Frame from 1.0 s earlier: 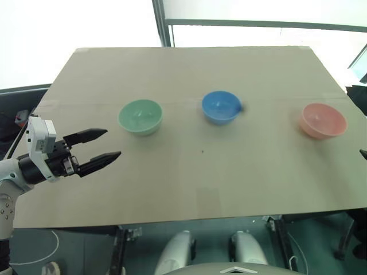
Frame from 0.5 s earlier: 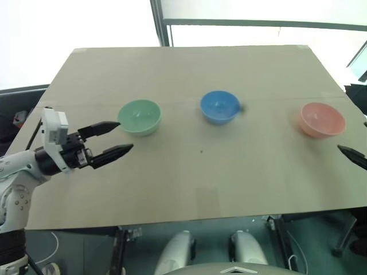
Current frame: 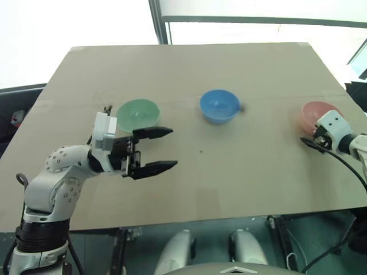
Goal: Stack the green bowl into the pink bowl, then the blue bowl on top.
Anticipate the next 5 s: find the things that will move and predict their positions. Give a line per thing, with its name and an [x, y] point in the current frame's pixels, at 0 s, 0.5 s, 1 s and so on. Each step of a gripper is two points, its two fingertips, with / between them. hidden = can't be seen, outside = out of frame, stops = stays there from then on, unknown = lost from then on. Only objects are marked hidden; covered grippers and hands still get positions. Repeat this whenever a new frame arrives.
pink bowl: [322, 120] [311, 120] [235, 140] [229, 142] stops
green bowl: [139, 117] [139, 117] [139, 117] [139, 117] [137, 116] [194, 96] [219, 115] [227, 135] [225, 140] stops
blue bowl: [220, 107] [220, 107] [220, 107] [220, 107] [220, 107] [220, 107] [220, 107] [220, 107] [228, 95] [237, 81] [246, 67]
left gripper: [173, 131]/[178, 162] [165, 125]/[175, 151] [142, 112]/[161, 127] [139, 116]/[159, 129] [144, 119]/[153, 131] [194, 111]/[203, 119] [196, 111]/[207, 125] [181, 107]/[192, 129] [165, 119]/[181, 138] [158, 119]/[176, 137] [151, 120]/[171, 136]
right gripper: [319, 121]/[300, 138] [302, 129]/[293, 134] [236, 147]/[225, 157] [228, 131]/[218, 155] [234, 127]/[221, 151] [263, 126]/[247, 146] [271, 113]/[255, 134] [263, 97]/[251, 120] [259, 89]/[252, 108] [258, 90]/[253, 102] [257, 90]/[255, 95]

